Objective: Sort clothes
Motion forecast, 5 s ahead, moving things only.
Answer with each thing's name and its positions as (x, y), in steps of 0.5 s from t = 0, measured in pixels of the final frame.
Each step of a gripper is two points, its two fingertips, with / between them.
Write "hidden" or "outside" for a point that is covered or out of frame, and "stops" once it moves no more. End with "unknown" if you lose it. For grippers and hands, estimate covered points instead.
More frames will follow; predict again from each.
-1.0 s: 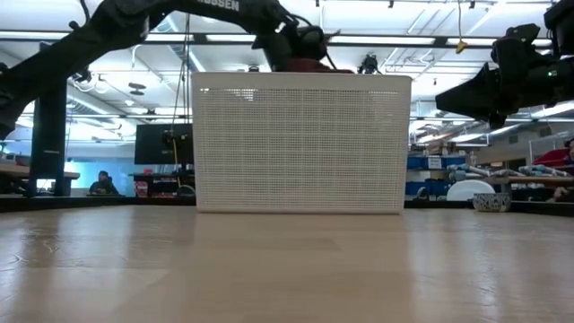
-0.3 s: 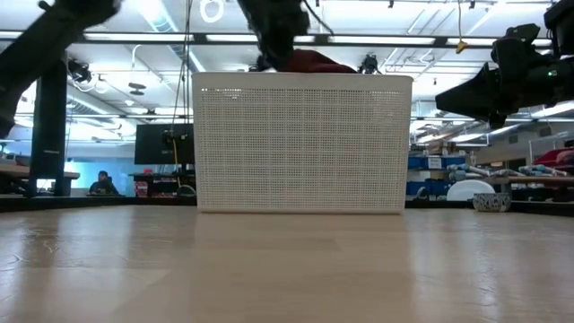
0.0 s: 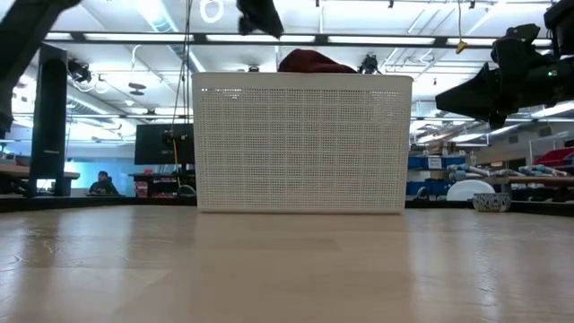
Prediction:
robot's left gripper: (278, 36)/(280, 31) outside (201, 18)/(197, 8) (162, 47)/(155, 38) (162, 77)/(156, 69) (146, 65)/(137, 58) (141, 76)/(133, 69) stops

